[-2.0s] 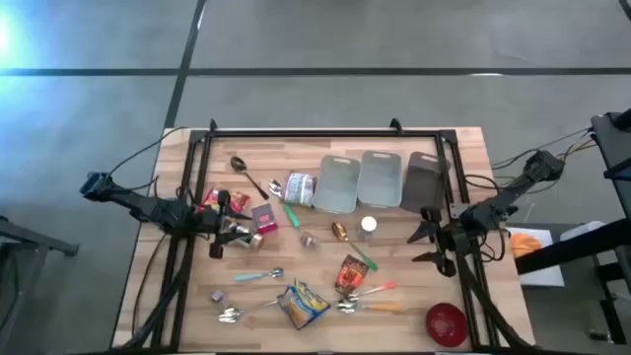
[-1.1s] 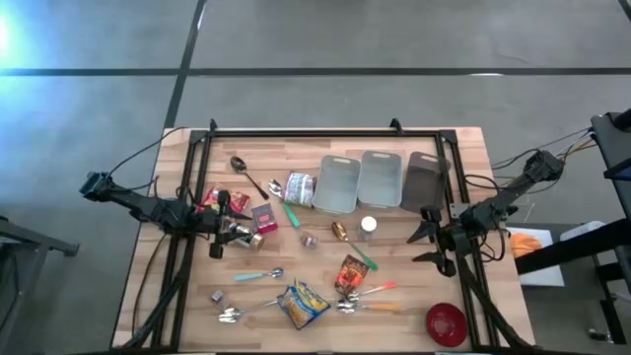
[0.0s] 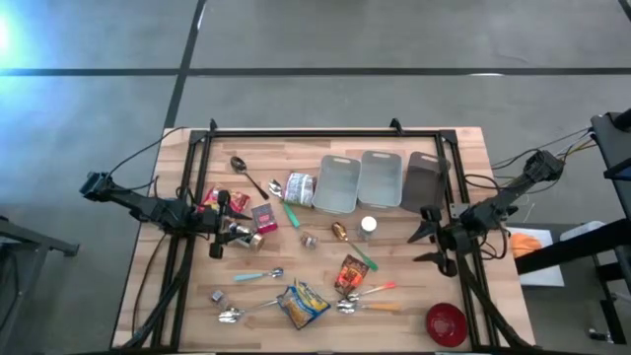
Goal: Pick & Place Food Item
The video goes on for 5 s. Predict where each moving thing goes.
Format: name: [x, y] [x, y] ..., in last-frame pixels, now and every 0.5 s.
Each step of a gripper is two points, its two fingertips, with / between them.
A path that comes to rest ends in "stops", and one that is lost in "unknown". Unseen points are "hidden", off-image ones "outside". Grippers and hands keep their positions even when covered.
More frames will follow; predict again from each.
robot's left gripper: [252, 221]/[251, 235] [252, 221]/[251, 235] [252, 221]/[251, 235] [248, 203]/[247, 212] [240, 195]/[236, 204] [226, 180]/[219, 187] [234, 186]/[228, 193] [239, 191]/[234, 198] stops
robot's right gripper: [412, 262]/[407, 245] [416, 237]/[412, 219] [416, 230]/[412, 212] [411, 228]/[407, 212] [416, 223]/[410, 208] [413, 216]/[408, 203] [401, 221]/[404, 207] [380, 236]/[386, 222] [373, 226]/[384, 216] [364, 231]/[375, 221] [362, 230]/[373, 220]

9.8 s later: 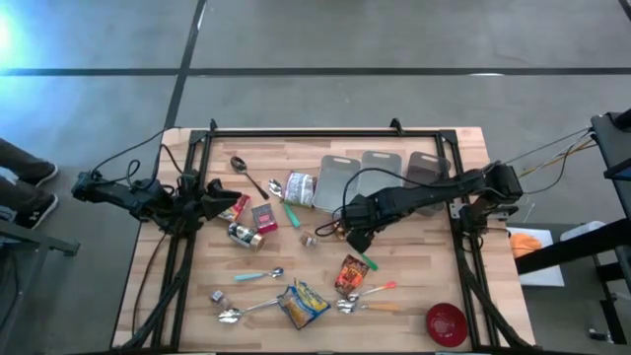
robot's left gripper: [242, 195]/[237, 202] [242, 196]/[237, 202] [242, 196]/[237, 202] [242, 196]/[237, 202] [242, 196]/[237, 202] [242, 198]/[237, 204] [242, 199]/[237, 205] [242, 199]/[237, 205] [242, 199]/[238, 205] [243, 200]/[238, 205] [252, 225]/[248, 230]
robot's right gripper: [364, 230]/[372, 221] [358, 223]/[367, 214] [354, 200]/[362, 191] [345, 196]/[350, 185] [343, 203]/[345, 192] [340, 206]/[342, 194] [342, 207]/[344, 196] [342, 209]/[346, 192] [345, 211]/[350, 192] [329, 250]/[336, 230] [322, 255]/[334, 237]

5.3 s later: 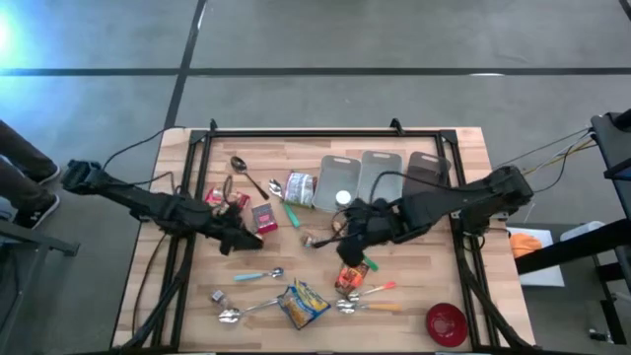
blue snack bag: [303, 304] [303, 304] [303, 304] [303, 304] [303, 303] [303, 289] [309, 258] [307, 236] stops
robot's left gripper: [263, 245]/[263, 250] [282, 261]/[285, 267] [288, 281]/[293, 286] [295, 287]/[301, 291] [298, 287]/[298, 288] [301, 285]/[301, 285] [302, 255]/[302, 255] [293, 228]/[293, 228] stops
robot's right gripper: [342, 242]/[357, 224] [362, 230]/[378, 215] [369, 231]/[385, 217] [368, 237]/[384, 222] [368, 238]/[383, 223] [366, 244]/[381, 230] [348, 262]/[359, 246] [335, 247]/[345, 230] [329, 242]/[338, 225] [323, 243]/[331, 226] [314, 246]/[318, 229]

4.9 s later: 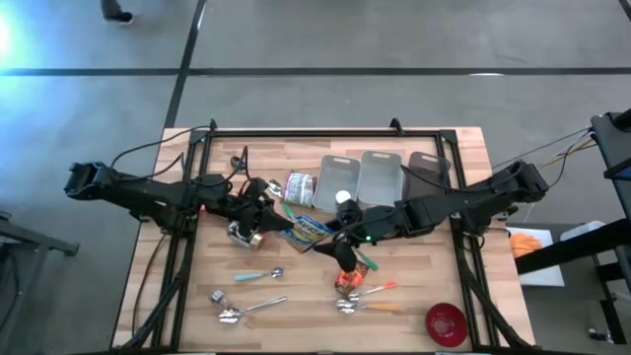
blue snack bag: [307, 233] [306, 234] [306, 236] [306, 238] [307, 237] [309, 237] [336, 215] [363, 193] [382, 182] [387, 181] [382, 182]
robot's right gripper: [313, 247]/[318, 229] [316, 241]/[317, 234] [316, 242]/[317, 241] [317, 244]/[317, 244] [316, 242]/[316, 242] [319, 242]/[319, 242] [327, 231]/[328, 231] [360, 203]/[360, 202] [393, 183]/[393, 183] [395, 182]/[395, 181] [391, 187]/[391, 187]

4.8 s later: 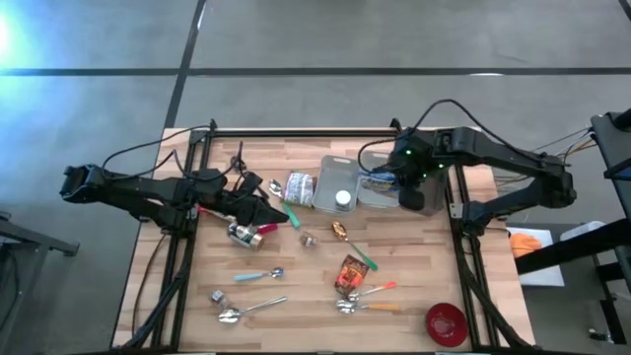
blue snack bag: [384, 181] [380, 183] [384, 183] [379, 187] [377, 193] [376, 199] stops
robot's left gripper: [289, 219]/[287, 221] [289, 219]/[288, 221] [289, 219]/[288, 221] [289, 218]/[288, 220] [289, 218]/[288, 220] [290, 217]/[288, 220] [289, 217]/[288, 220] [289, 217]/[288, 220] [286, 222]/[288, 225] [273, 220]/[278, 225] [263, 217]/[267, 223]
robot's right gripper: [392, 186]/[392, 185] [391, 183]/[391, 183] [393, 187]/[393, 187] [387, 190]/[387, 190] [388, 195]/[388, 195] [385, 205]/[385, 204] [386, 207]/[386, 203] [386, 210]/[387, 199] [383, 204]/[387, 192] [366, 229]/[374, 218] [351, 245]/[361, 236]

